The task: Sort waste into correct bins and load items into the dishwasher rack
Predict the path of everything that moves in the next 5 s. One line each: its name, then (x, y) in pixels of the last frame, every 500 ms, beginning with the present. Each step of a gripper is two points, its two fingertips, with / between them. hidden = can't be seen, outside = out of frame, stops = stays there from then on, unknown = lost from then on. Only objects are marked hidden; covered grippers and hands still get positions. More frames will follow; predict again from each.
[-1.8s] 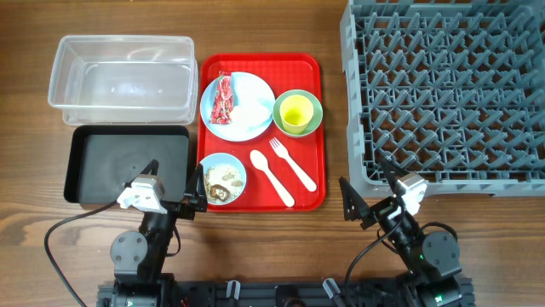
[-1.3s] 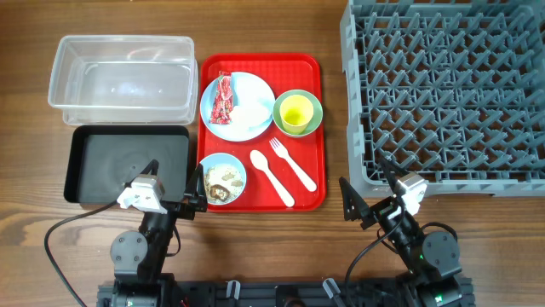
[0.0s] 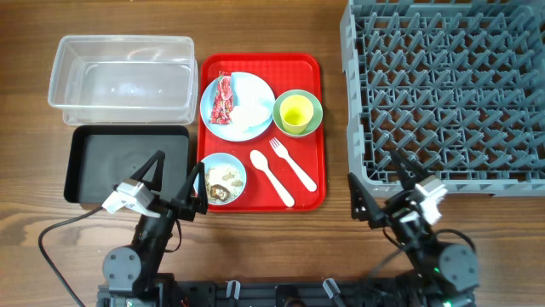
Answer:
yellow cup: (296, 113) (296, 113) (296, 113) (296, 113) (296, 113) (295, 105) (285, 87) (275, 77) (275, 79) (280, 82) (310, 91)
robot's left gripper: (163, 152)/(200, 162) (157, 125)/(196, 121) (180, 96)/(215, 81) (258, 97)/(294, 97) (274, 107)/(294, 109) (283, 112)/(283, 112) (255, 76)/(255, 76) (259, 80)/(259, 80) (259, 81)/(259, 81) (264, 82)/(264, 82) (265, 87)/(262, 76)
robot's right gripper: (352, 174)/(392, 151) (353, 141)/(400, 125) (326, 117)/(367, 114) (345, 112)/(384, 121) (345, 117)/(384, 126) (345, 118)/(384, 127) (325, 103)/(356, 95) (295, 103)/(315, 77) (281, 94)/(294, 72) (271, 101)/(281, 82) (315, 108)/(329, 100)

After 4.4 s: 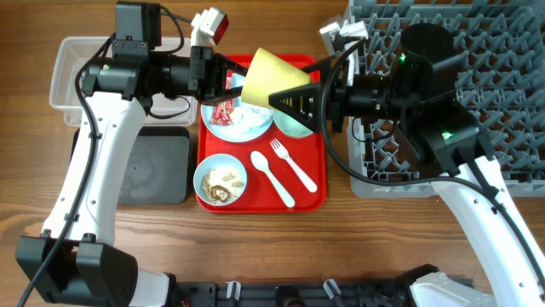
yellow cup: (274, 80) (304, 89) (390, 131) (396, 153) (384, 165) stops
crumpled white napkin: (250, 116) (250, 116) (250, 116) hidden hidden (250, 116) hidden hidden (173, 95) stops
robot's left gripper: (264, 82)/(264, 82) (265, 87)/(262, 76) (265, 87)/(265, 76) (266, 115)/(287, 106) (230, 133)/(264, 128) (226, 100)/(264, 96) (245, 108)/(256, 108) (240, 77)/(240, 77) (146, 66)/(173, 50) (217, 82)/(246, 80) (233, 106)/(234, 106)
robot's right gripper: (271, 100)/(280, 82) (287, 106)/(299, 94) (393, 148)/(419, 156) (389, 153)/(415, 165) (379, 146)/(413, 162) (366, 120)/(395, 127) (364, 125)/(392, 132) stops

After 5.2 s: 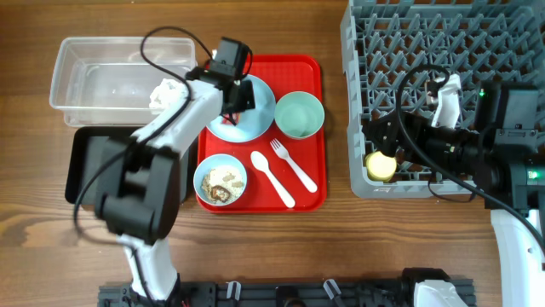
red wrapper: (224, 101) (183, 91) (161, 88) (152, 87) stops
light blue bowl: (221, 179) (221, 179) (221, 179) (221, 179) (221, 179) (221, 180) (208, 173) (185, 158) (173, 149) (169, 143) (164, 136)
rice and food scraps: (222, 184) (222, 184) (222, 184) (222, 184) (222, 184) (222, 185) (208, 179) (180, 165) (165, 161) (159, 164) (152, 168)
robot's left gripper: (239, 101)/(239, 101) (182, 60)/(182, 60) (181, 103)/(201, 96) (240, 169)/(260, 166) (240, 181)/(252, 178) (243, 180)/(248, 180) (249, 168)/(249, 168) (204, 137)/(204, 137) (168, 138)/(168, 138) (154, 129)/(154, 129) (150, 124)/(150, 124)

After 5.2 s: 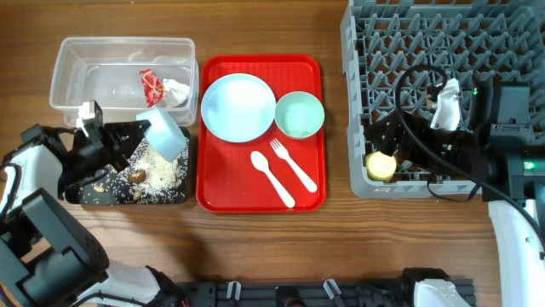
light blue bowl: (163, 134) (184, 156) (202, 165) (220, 173) (231, 178) stops
robot's left gripper: (149, 123)/(149, 123) (180, 141)/(180, 141) (237, 173)/(237, 173) (245, 179)/(260, 179) (185, 124)/(236, 115) (155, 135)/(209, 123) (139, 118)/(191, 101) (133, 143)/(177, 138) (149, 161)/(189, 160) (155, 164)/(194, 162) (155, 164)/(194, 162)
robot's right gripper: (366, 131)/(398, 145) (366, 131)/(398, 144) (368, 130)/(401, 144) (368, 130)/(402, 144) (381, 128)/(421, 144) (384, 128)/(425, 144) (384, 128)/(425, 144) (385, 127)/(425, 144) (385, 127)/(425, 144) (385, 127)/(425, 144) (386, 118)/(426, 135)

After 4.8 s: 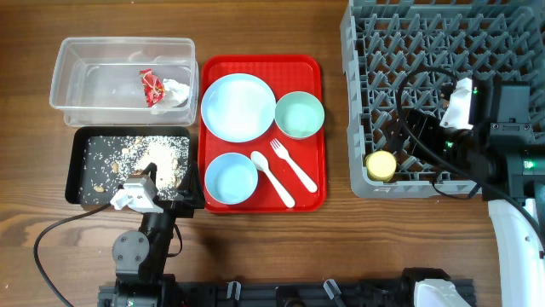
white plastic fork: (293, 165) (293, 165) (293, 165) (293, 165) (293, 165) (293, 165) (298, 164) (313, 155) (357, 121) stops
robot's right gripper: (385, 127)/(425, 144) (367, 112)/(405, 125) (308, 125)/(339, 127) (309, 135)/(326, 136) (287, 171)/(302, 166) (294, 174)/(305, 169) (303, 174)/(307, 172) (305, 167)/(310, 164) (364, 110)/(369, 109) (360, 122)/(381, 120) (283, 169)/(302, 160)

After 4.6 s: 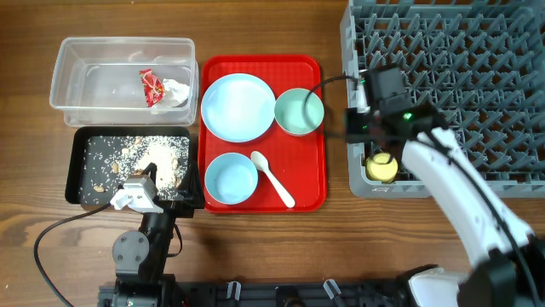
cream plastic spoon: (272, 177) (272, 177) (274, 177) (275, 177) (315, 142) (352, 129) (365, 127) stops
green bowl: (299, 112) (299, 112) (299, 112) (299, 112) (299, 112) (299, 112) (299, 112) (299, 112) (299, 114) (344, 105) (389, 95)
robot's right gripper: (345, 123)/(367, 120) (276, 179)/(295, 169) (268, 188)/(281, 178) (279, 179)/(282, 177) (304, 143)/(307, 141) (378, 111)/(382, 111) (330, 123)/(349, 122) (293, 131)/(310, 138) (310, 132)/(316, 136) (317, 134)/(317, 134) (418, 109)/(419, 109)

